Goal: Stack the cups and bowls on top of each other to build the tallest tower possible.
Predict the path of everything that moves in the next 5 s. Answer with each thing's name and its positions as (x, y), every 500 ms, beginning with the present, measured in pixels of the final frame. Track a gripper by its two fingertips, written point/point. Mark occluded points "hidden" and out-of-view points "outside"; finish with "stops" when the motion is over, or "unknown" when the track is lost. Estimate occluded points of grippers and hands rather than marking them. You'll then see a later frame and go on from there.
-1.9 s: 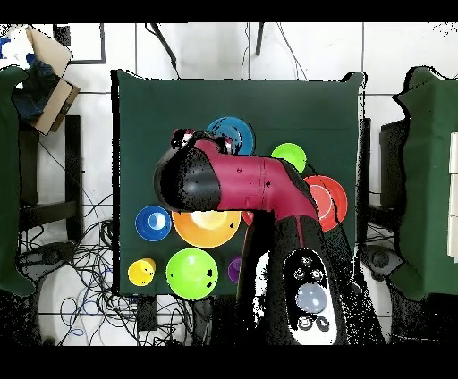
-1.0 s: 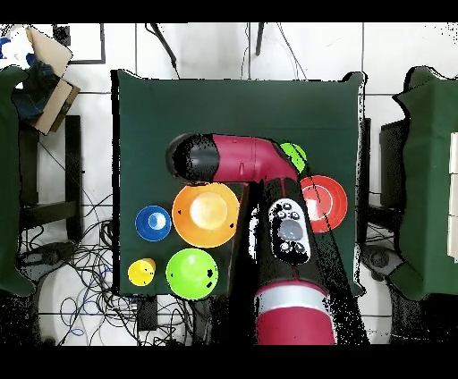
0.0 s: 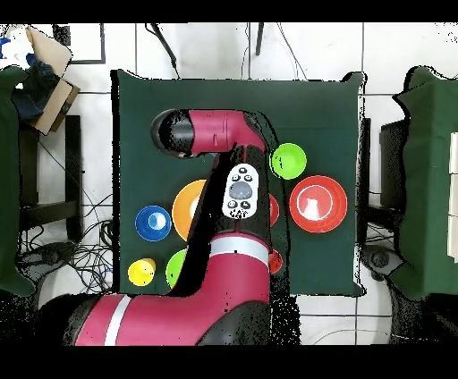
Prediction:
light blue bowl: (216, 139) (225, 141) (226, 141) (227, 142) (230, 142) (231, 142) (233, 142) (233, 142) (233, 142) (226, 142) (226, 142)
gripper: (208, 125)/(208, 125) (216, 126)/(216, 126) (216, 132)/(216, 132) (214, 131)/(218, 132) (209, 130)/(221, 135) (207, 133)/(219, 138) (211, 140)/(222, 146) (221, 141)/(233, 148) (218, 144)/(229, 151) (213, 146)/(224, 153) (213, 146)/(224, 152)

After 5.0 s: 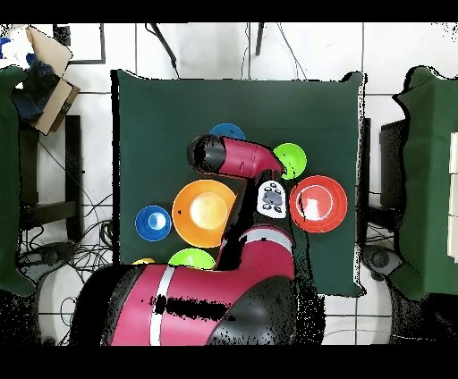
gripper: (213, 146)/(224, 152) (213, 143)/(224, 150) (212, 139)/(224, 146) (210, 140)/(222, 147) (192, 146)/(205, 153) (174, 145)/(188, 151) (166, 143)/(180, 149) (170, 165)/(184, 172) (175, 193)/(188, 199) (174, 209)/(186, 216) (169, 223)/(181, 230)

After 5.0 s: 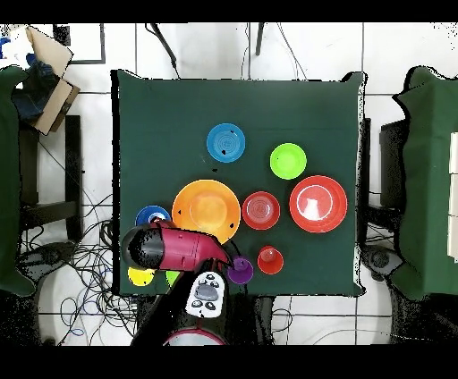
gripper: (169, 223)/(181, 230) (165, 235)/(178, 241) (160, 241)/(173, 246) (166, 241)/(178, 246) (174, 240)/(187, 245) (181, 242)/(193, 248) (181, 243)/(193, 249) (182, 244)/(193, 250) (180, 247)/(192, 253) (177, 252)/(187, 260) (176, 254)/(186, 263)

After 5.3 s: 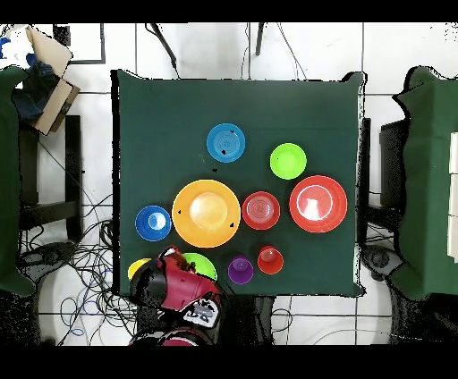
large green bowl: (191, 277) (191, 277) (191, 277) (194, 281) (197, 287) (195, 295) (189, 304) (196, 270) (207, 211) (214, 164) (218, 139)
gripper: (182, 250)/(191, 260) (187, 245)/(195, 255) (185, 246)/(194, 256) (183, 252)/(191, 261) (183, 264)/(184, 264) (175, 279)/(175, 279) (168, 289)/(168, 289) (175, 246)/(175, 246) (189, 188)/(189, 188) (200, 139)/(200, 139) (203, 114)/(203, 114)

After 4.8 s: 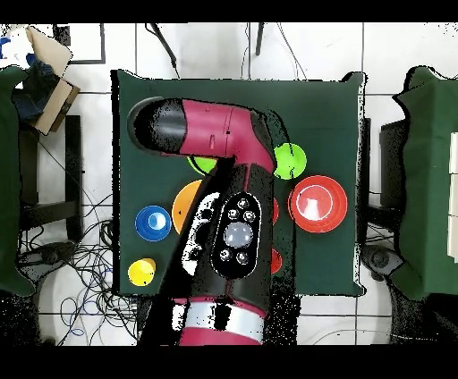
large green bowl: (217, 145) (221, 134) (229, 137) (234, 144) (232, 141) (228, 137) (227, 137) (231, 141) (236, 145) stops
gripper: (202, 118)/(202, 118) (206, 109)/(206, 109) (214, 120)/(214, 120) (216, 124)/(216, 124) (212, 119)/(212, 119) (208, 121)/(208, 121) (208, 123)/(208, 123) (214, 128)/(214, 128) (219, 131)/(219, 131) (219, 131)/(220, 132) (214, 128)/(224, 134)

